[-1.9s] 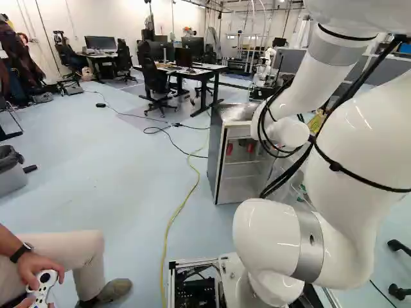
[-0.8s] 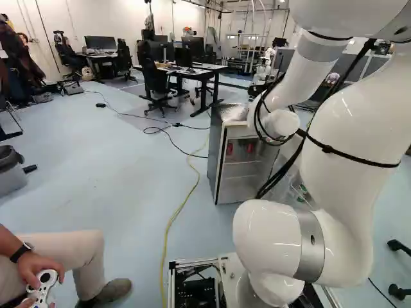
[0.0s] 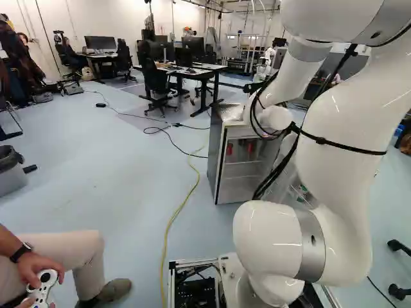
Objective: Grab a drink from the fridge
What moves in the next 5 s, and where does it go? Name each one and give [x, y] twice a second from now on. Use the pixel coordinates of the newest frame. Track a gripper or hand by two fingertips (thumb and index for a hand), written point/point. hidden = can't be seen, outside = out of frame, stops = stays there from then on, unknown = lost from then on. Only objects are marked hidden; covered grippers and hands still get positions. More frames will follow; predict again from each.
human hand (with wristwatch) on the right: [38, 287]/[61, 283] [38, 287]/[61, 283] [38, 287]/[61, 283] [36, 288]/[61, 283] [35, 288]/[61, 283] [33, 289]/[61, 283] [30, 290]/[60, 284] [28, 291]/[60, 284] [28, 293]/[60, 284] [29, 293]/[60, 284] [32, 290]/[60, 284]
human hand on the left: [35, 299]/[52, 305] [35, 299]/[52, 305] [35, 299]/[52, 305] [36, 298]/[53, 304] [28, 307]/[54, 304] [27, 307]/[54, 304] [31, 304]/[53, 304] [35, 299]/[52, 304] [32, 298]/[53, 305] [29, 298]/[53, 305] [28, 298]/[53, 305]
robot's right gripper: [246, 108]/[254, 107] [243, 107]/[251, 106] [240, 107]/[248, 106] [238, 108]/[246, 107] [238, 108]/[246, 107] [232, 108]/[254, 106] [232, 110]/[254, 108] [232, 113]/[255, 110] [241, 115]/[266, 114] [253, 124]/[281, 126] [262, 132]/[291, 135]

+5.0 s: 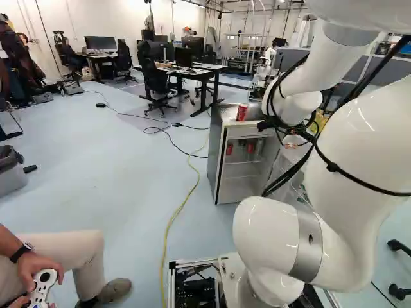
robot's right gripper: [262, 132]/[291, 135] [267, 137]/[297, 141] [269, 141]/[300, 146] [271, 141]/[302, 146] [277, 140]/[308, 146] [284, 140]/[316, 146] [293, 139]/[325, 146] [302, 138]/[334, 146] [310, 138]/[343, 146] [319, 137]/[352, 146] [327, 137]/[361, 146]

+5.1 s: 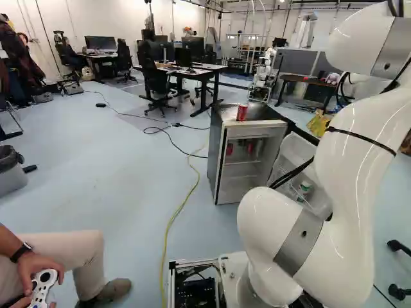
black mini fridge door: [311, 182] [311, 182] [311, 182] [311, 182] [311, 182] [311, 182] [311, 182] [311, 182] [311, 182] [308, 183] [297, 186]
human hand (with wristwatch) on the right: [28, 295]/[61, 283] [32, 295]/[58, 284] [32, 292]/[56, 285] [33, 290]/[58, 284] [33, 289]/[58, 284] [32, 290]/[58, 284] [30, 291]/[58, 284] [28, 289]/[58, 284] [32, 287]/[58, 284] stops
robot's right gripper: [329, 137]/[363, 146] [335, 137]/[369, 146] [333, 140]/[366, 150] [330, 146]/[362, 156] [329, 146]/[361, 156] [326, 144]/[356, 156] [322, 139]/[348, 155] [323, 139]/[347, 156] [323, 142]/[348, 160] [319, 143]/[344, 162] [313, 144]/[338, 163]

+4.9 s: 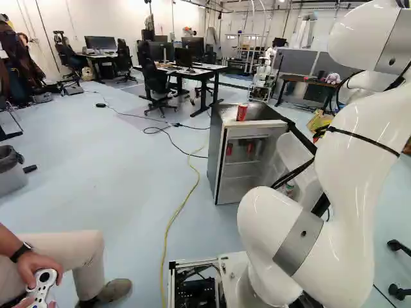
black mini fridge door: [300, 185] [287, 187] [276, 186] [266, 184] [261, 182] [259, 180] stops
robot's right gripper: [314, 144]/[339, 163] [308, 145]/[333, 164] [302, 146]/[327, 165] [301, 146]/[326, 165] [299, 147]/[324, 166] [297, 152]/[322, 171] [294, 157]/[321, 175] [293, 159]/[322, 175] [290, 160]/[322, 171] [283, 158]/[315, 163] [273, 155]/[302, 153]

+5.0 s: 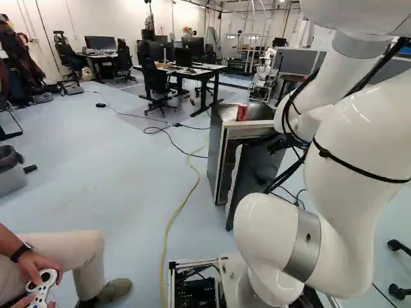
black mini fridge door: [258, 178] [258, 178] [258, 178] [258, 178] [257, 177] [256, 175] [256, 174] [255, 173] [254, 171] [253, 168] [252, 167]
robot's right gripper: [273, 155]/[302, 153] [264, 151]/[291, 148] [261, 149]/[288, 146] [261, 149]/[288, 146] [260, 148]/[286, 145] [257, 146]/[283, 143] [254, 145]/[279, 141] [252, 143]/[276, 139] [249, 141]/[272, 136] [246, 139]/[269, 134] [245, 141]/[268, 137]

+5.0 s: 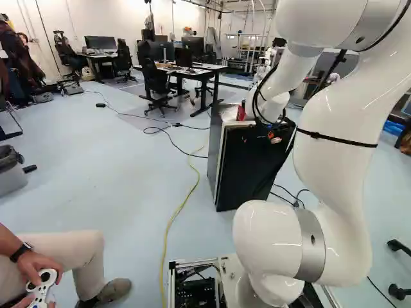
human hand (with wristwatch) on the right: [38, 284]/[57, 283] [35, 286]/[55, 284] [38, 284]/[58, 283] [37, 285]/[58, 283] [36, 286]/[58, 283] [35, 286]/[58, 283] [30, 287]/[58, 283] [28, 287]/[58, 283] [28, 287]/[58, 283] [30, 286]/[58, 283] [33, 286]/[58, 283]
robot's right gripper: [245, 141]/[268, 137] [244, 141]/[266, 137] [243, 143]/[266, 139] [242, 141]/[264, 138] [241, 140]/[263, 137] [241, 140]/[263, 136] [240, 138]/[262, 134] [241, 141]/[264, 137] [241, 142]/[264, 139] [240, 138]/[264, 135] [238, 130]/[264, 129]

